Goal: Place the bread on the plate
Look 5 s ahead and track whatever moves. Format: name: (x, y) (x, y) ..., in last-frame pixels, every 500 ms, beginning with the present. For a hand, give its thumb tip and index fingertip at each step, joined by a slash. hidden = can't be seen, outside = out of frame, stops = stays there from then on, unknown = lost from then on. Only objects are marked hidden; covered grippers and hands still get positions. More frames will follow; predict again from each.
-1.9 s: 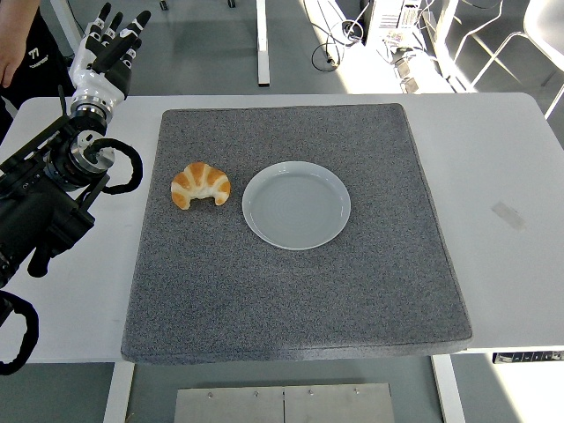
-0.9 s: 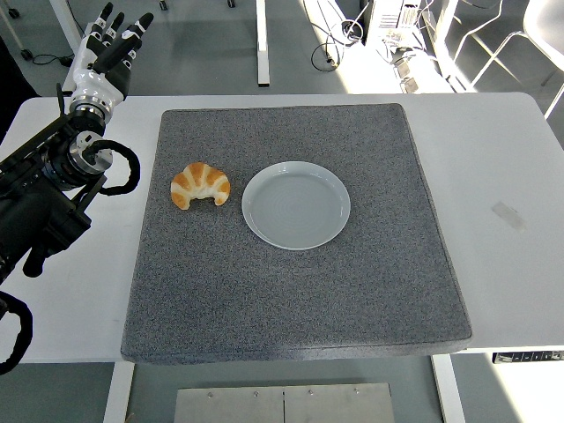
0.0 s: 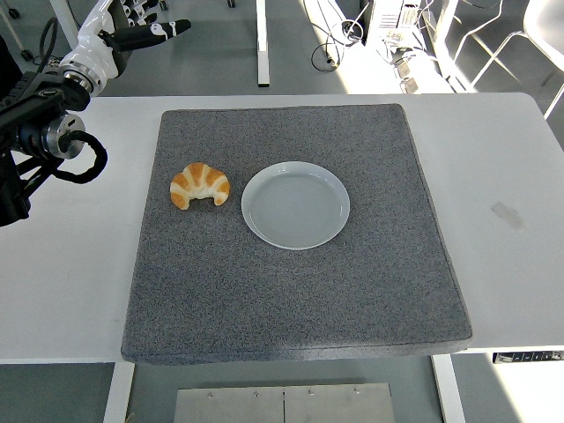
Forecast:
croissant: (200, 184) (200, 184) (200, 184) (200, 184) (200, 184) (200, 184) (200, 184) (200, 184) (199, 185) (198, 182) (200, 154)
five-fingered robot hand: (189, 24)/(146, 0) (214, 91)/(195, 22) (216, 137)/(221, 62) (212, 165)/(228, 95) (197, 187)/(219, 120) (186, 195)/(210, 133) (195, 200)/(219, 140) (206, 201)/(228, 153) (208, 196)/(225, 169) (207, 190)/(222, 169) (209, 161)/(225, 141)

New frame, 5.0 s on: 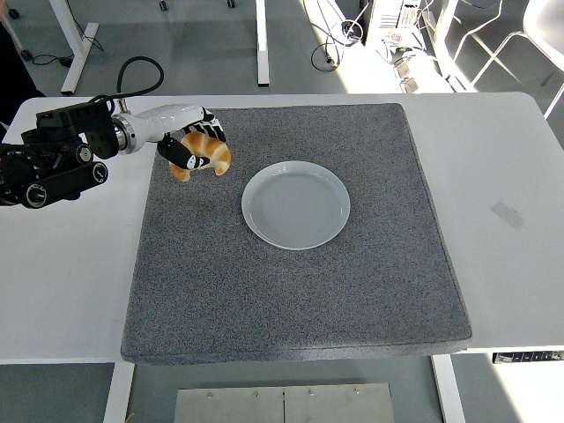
croissant: (200, 154) (240, 143) (278, 169) (288, 187) (285, 193) (289, 195) stops
five-fingered robot hand: (209, 161)/(225, 141) (249, 151)/(267, 131) (287, 178)/(306, 159) (297, 195)/(316, 177) (293, 201)/(312, 184) (293, 210)/(324, 165) (292, 147)/(300, 82) (230, 70)/(200, 17) (170, 23)/(123, 0) (146, 14)/(99, 0) (150, 17)/(103, 0)

